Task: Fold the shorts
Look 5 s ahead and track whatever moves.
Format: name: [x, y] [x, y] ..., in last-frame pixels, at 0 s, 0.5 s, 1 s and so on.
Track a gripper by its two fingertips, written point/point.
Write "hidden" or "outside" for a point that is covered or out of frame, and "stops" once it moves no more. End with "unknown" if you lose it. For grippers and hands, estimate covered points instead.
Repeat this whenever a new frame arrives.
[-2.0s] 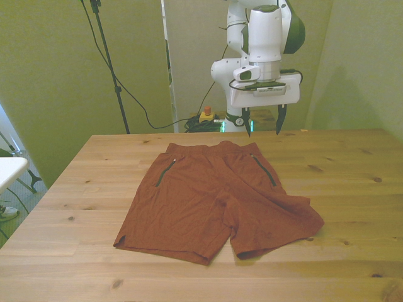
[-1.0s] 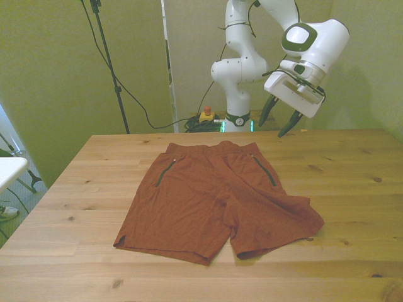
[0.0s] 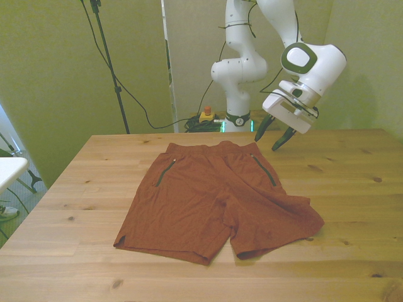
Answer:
rust-red shorts: [216, 203] [216, 203] [216, 203] [216, 203] [216, 203] [216, 203] [216, 203] [218, 206] [226, 214] [238, 220] [244, 219]
gripper: [257, 140]/[273, 148] [253, 144]/[269, 152] [252, 144]/[267, 152] [247, 142]/[262, 151] [245, 142]/[259, 151] [244, 144]/[258, 153] [249, 149]/[253, 152] [257, 151]/[257, 151] [279, 153]/[279, 153] [301, 152]/[301, 152] [267, 141]/[267, 141]

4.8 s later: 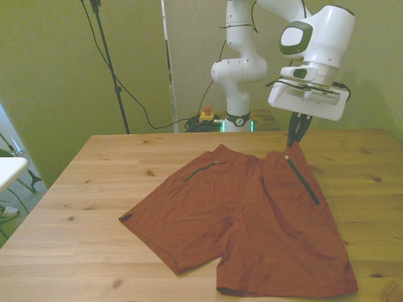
rust-red shorts: [247, 223] [240, 213] [232, 209] [230, 209] stops
gripper: [287, 144]/[287, 144] [256, 128]/[256, 128] [232, 134]/[232, 134] [228, 143]/[229, 143] [213, 150]/[225, 151] [207, 137]/[228, 141] [233, 122]/[257, 130] [276, 158]/[295, 167] [290, 179]/[309, 185] [292, 185]/[311, 192] [274, 187]/[295, 195]

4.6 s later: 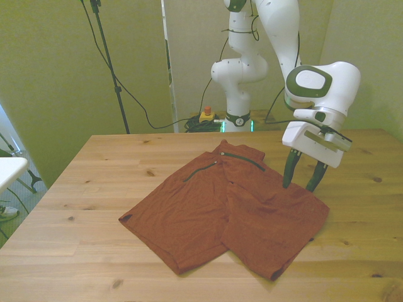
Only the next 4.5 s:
rust-red shorts: [229, 209] [228, 209] [227, 209] [227, 209] [227, 209] [215, 206] [195, 202] [185, 200] [175, 199] [166, 197]
gripper: [288, 185]/[307, 193] [272, 188]/[293, 196] [272, 194]/[289, 200] [278, 202]/[286, 204] [282, 204]/[282, 204] [247, 178]/[247, 178] [176, 162]/[176, 162] [143, 161]/[143, 161] [120, 155]/[124, 156] [109, 132]/[124, 138]

